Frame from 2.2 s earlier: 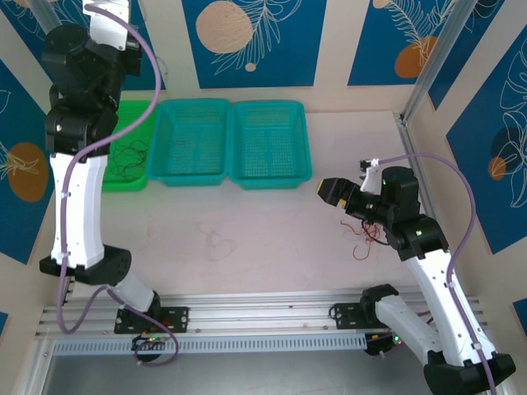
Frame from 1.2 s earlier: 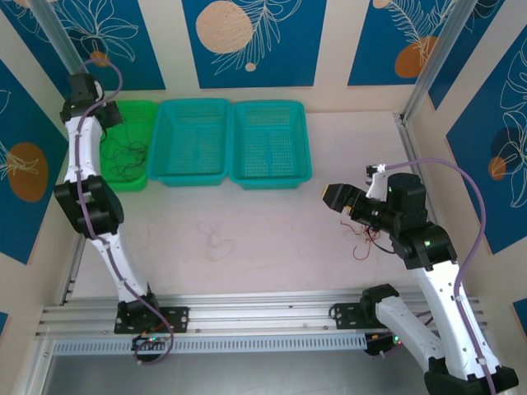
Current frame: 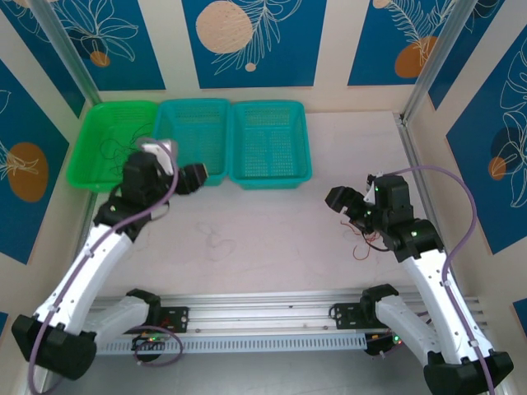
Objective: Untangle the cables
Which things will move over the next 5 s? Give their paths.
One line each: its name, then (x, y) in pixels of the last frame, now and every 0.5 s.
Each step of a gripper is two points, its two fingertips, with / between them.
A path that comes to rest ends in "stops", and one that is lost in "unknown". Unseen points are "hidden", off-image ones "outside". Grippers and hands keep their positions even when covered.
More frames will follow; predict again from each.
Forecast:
white cable: (216, 241) (216, 241) (215, 240) (212, 232) (199, 151) (203, 142) (203, 151) stops
white cable: (360, 222) (360, 222) (360, 222) (360, 222) (360, 222) (360, 222) (360, 222) (358, 219) (334, 213) (284, 223) (263, 237)
white cable: (366, 229) (366, 229) (366, 229) (366, 229) (366, 229) (366, 229) (366, 229) (365, 225) (341, 219) (291, 227) (269, 239)
red cable: (366, 240) (366, 240) (366, 240) (366, 240) (366, 240) (366, 240) (366, 240) (363, 237) (339, 231) (293, 240) (272, 252)
red cable: (365, 228) (365, 228) (365, 228) (365, 228) hidden hidden (365, 228) (364, 225) (342, 219) (291, 226) (269, 238)
robot's left gripper: (184, 170)/(203, 167) (199, 237)/(218, 237) (204, 243)/(210, 243) (208, 224)/(208, 224) (184, 132)/(184, 132) (181, 119)/(196, 118) (200, 130)/(215, 130) (233, 205)/(246, 211) (225, 209)/(239, 214) (231, 213)/(246, 216) (249, 241)/(260, 240)
robot's right gripper: (330, 197)/(348, 210) (329, 197)/(347, 211) (330, 198)/(349, 212) (306, 204)/(322, 211) (284, 212)/(299, 209) (295, 212)/(313, 211) (339, 201)/(358, 215) (366, 224)/(377, 243) (352, 223)/(353, 224) (293, 240)/(293, 240) (277, 249)/(278, 249)

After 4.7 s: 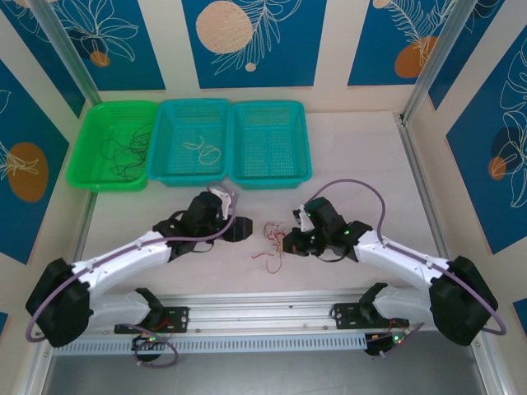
white cable: (265, 235) (261, 238) (261, 235) (240, 216) (217, 227) (215, 228) (220, 223) (234, 230) (243, 236) (245, 236) (248, 234)
white cable: (272, 238) (268, 239) (267, 238) (272, 221) (236, 226) (236, 227) (274, 228) (298, 228) (293, 228) (288, 227) (288, 227)
red cable: (275, 251) (269, 253) (269, 250) (297, 230) (268, 228) (268, 229) (302, 243) (332, 253) (333, 251) (329, 249) (324, 248)
red cable: (272, 237) (267, 239) (266, 236) (267, 225) (236, 232) (236, 233) (276, 232) (301, 231) (295, 229) (290, 228) (290, 230)
robot's left gripper: (238, 223)/(252, 225) (258, 245)/(266, 244) (262, 242)/(262, 242) (207, 210)/(207, 210) (204, 222)/(204, 222) (202, 222)/(202, 222) (167, 212)/(167, 212) (163, 234)/(167, 232) (186, 215)/(202, 218) (240, 216)/(248, 242) (269, 209)/(270, 234)
robot's right gripper: (282, 246)/(283, 246) (275, 249)/(276, 249) (276, 247)/(277, 247) (328, 233)/(328, 233) (299, 225)/(313, 228) (225, 227)/(243, 224) (279, 228)/(287, 230) (318, 229)/(319, 229) (307, 222)/(307, 222) (294, 216)/(295, 216) (290, 216)/(290, 216)

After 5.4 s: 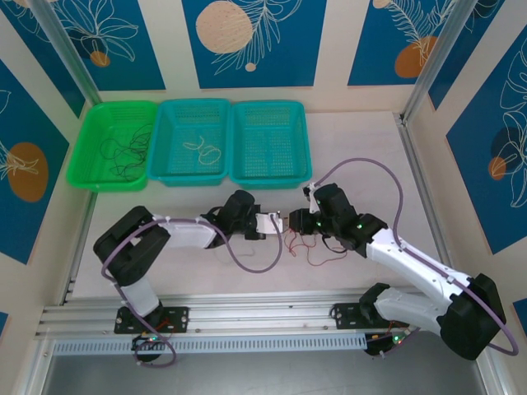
white cable: (252, 231) (254, 228) (234, 194) (214, 161) (197, 136) (194, 146) (190, 145) stops
red cable: (319, 248) (307, 249) (310, 248) (313, 248) (315, 248) (315, 248) (315, 248) (313, 249) (308, 252) stops
red cable: (291, 233) (282, 237) (284, 231) (286, 225) (288, 221) (288, 221) (288, 221) (287, 222) stops
robot's left gripper: (275, 220)/(275, 221) (273, 210)/(273, 210) (234, 180)/(234, 180) (168, 89)/(168, 89) (171, 101)/(171, 101) (172, 138)/(193, 135) (220, 151)/(240, 161) (239, 209)/(259, 216) (246, 231)/(260, 228) (276, 225)/(285, 224) (280, 224)/(280, 224)
robot's right gripper: (291, 218)/(297, 218) (273, 232)/(284, 233) (306, 232)/(307, 232) (309, 225)/(317, 230) (315, 220)/(325, 226) (316, 222)/(327, 228) (303, 228)/(315, 233) (297, 232)/(297, 232) (277, 245)/(278, 245) (308, 219)/(319, 223) (316, 226)/(329, 232)

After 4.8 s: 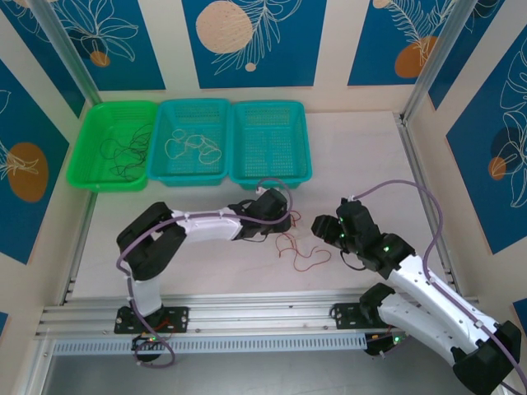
white cable: (284, 225) (283, 224) (279, 221) (251, 220) (240, 220) (249, 211) (254, 219) (273, 231) (280, 232) (288, 230) (294, 230)
red cable: (287, 225) (286, 225) (285, 225) (253, 224) (240, 227) (255, 222) (286, 224) (295, 218) (296, 215) (301, 210) (305, 205)
robot's left gripper: (279, 222)/(287, 221) (283, 220)/(283, 220) (278, 215)/(278, 215) (237, 202)/(237, 202) (239, 209)/(239, 209) (245, 211)/(245, 211) (208, 196)/(208, 196) (220, 198)/(224, 199) (269, 226)/(277, 241) (279, 233)/(285, 248) (292, 240)/(298, 268)
robot's right gripper: (316, 223)/(328, 228) (301, 233)/(314, 239) (299, 239)/(302, 241) (314, 229)/(321, 234) (260, 229)/(273, 227) (260, 221)/(264, 221) (302, 229)/(303, 230) (310, 226)/(310, 226) (303, 220)/(304, 220) (314, 216)/(314, 216) (317, 212)/(318, 212)

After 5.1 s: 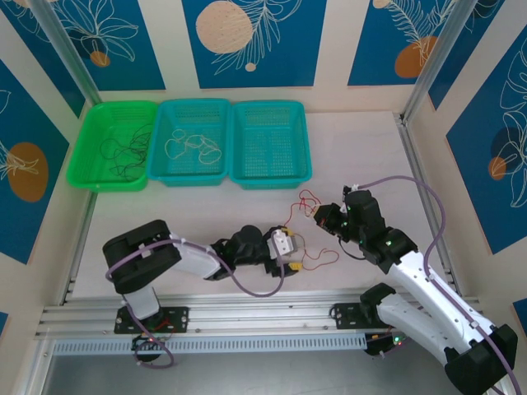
white cable: (295, 230) (297, 233) (285, 229) (252, 196) (197, 138) (196, 148) (195, 156) stops
red cable: (310, 253) (312, 253) (315, 255) (316, 256) (316, 256) (316, 256) (316, 256) (316, 256) (316, 256) (316, 257) (308, 237)
red cable: (305, 205) (306, 208) (331, 228) (341, 237) stops
robot's left gripper: (294, 238)/(301, 263) (299, 237)/(304, 251) (292, 228)/(292, 228) (225, 166)/(225, 166) (177, 104)/(177, 104) (180, 109)/(182, 108) (173, 121)/(189, 119) (262, 192)/(276, 200) (284, 231)/(297, 239) (296, 247)/(296, 247) (301, 224)/(301, 224)
robot's right gripper: (317, 212)/(317, 212) (320, 216)/(320, 216) (344, 233)/(346, 235) (349, 247)/(353, 252) (344, 231)/(353, 247) (344, 223)/(355, 240) (344, 223)/(355, 240) (340, 231)/(354, 247) (335, 230)/(349, 245) (333, 225)/(347, 240) (314, 229)/(332, 239)

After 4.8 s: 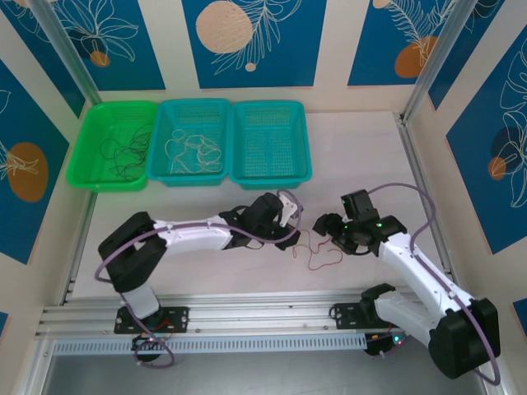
red cable: (315, 251) (297, 216) (280, 120) (276, 137) (272, 153) (268, 170) stops
red cable: (342, 240) (342, 240) (342, 240) (342, 240) (342, 240) (342, 240) (342, 239) (325, 221) (297, 192) (269, 163) (270, 173)
robot's left gripper: (300, 237)/(300, 237) (295, 195)/(295, 195) (267, 104)/(267, 104) (267, 123)/(275, 126) (266, 118)/(279, 126) (290, 195)/(299, 213) (275, 225)/(278, 252) (273, 230)/(275, 261) (259, 219)/(267, 249) (211, 204)/(235, 229) (181, 210)/(211, 227)
robot's right gripper: (318, 229)/(334, 240) (315, 224)/(332, 235) (318, 223)/(335, 233) (313, 214)/(331, 219) (323, 203)/(344, 210) (344, 218)/(361, 234) (349, 238)/(358, 249) (351, 228)/(352, 228) (316, 189)/(317, 189) (272, 149)/(282, 153) (291, 161)/(303, 163)

